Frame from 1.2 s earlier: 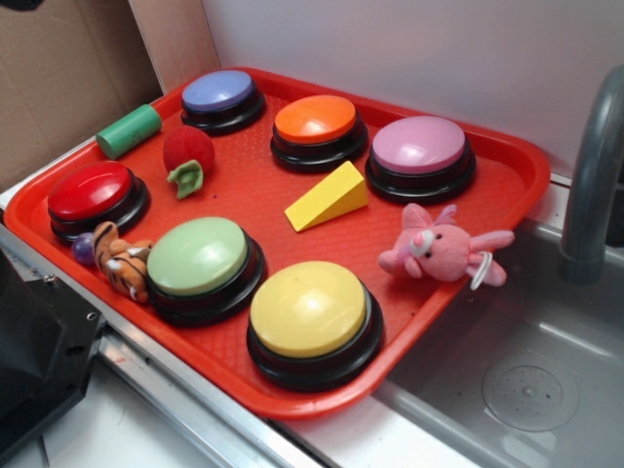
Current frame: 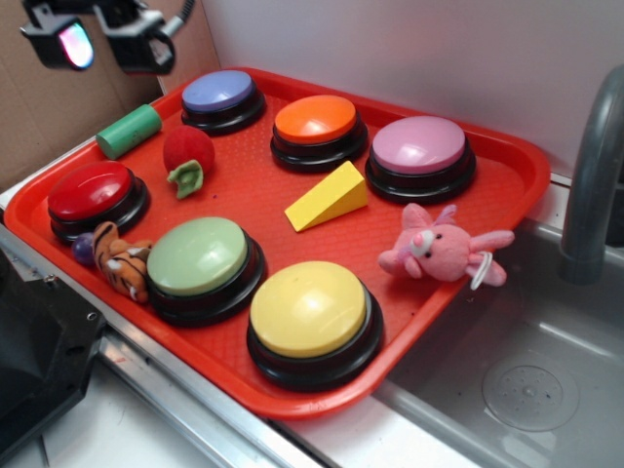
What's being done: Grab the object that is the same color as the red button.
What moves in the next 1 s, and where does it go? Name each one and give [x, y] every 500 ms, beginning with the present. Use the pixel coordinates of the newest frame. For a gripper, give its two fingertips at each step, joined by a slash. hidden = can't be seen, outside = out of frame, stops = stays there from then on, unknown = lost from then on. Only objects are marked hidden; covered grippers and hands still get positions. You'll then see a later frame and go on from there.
robot's right gripper: [83, 70]/[148, 72] [135, 125]/[202, 125] [152, 157]/[214, 156]

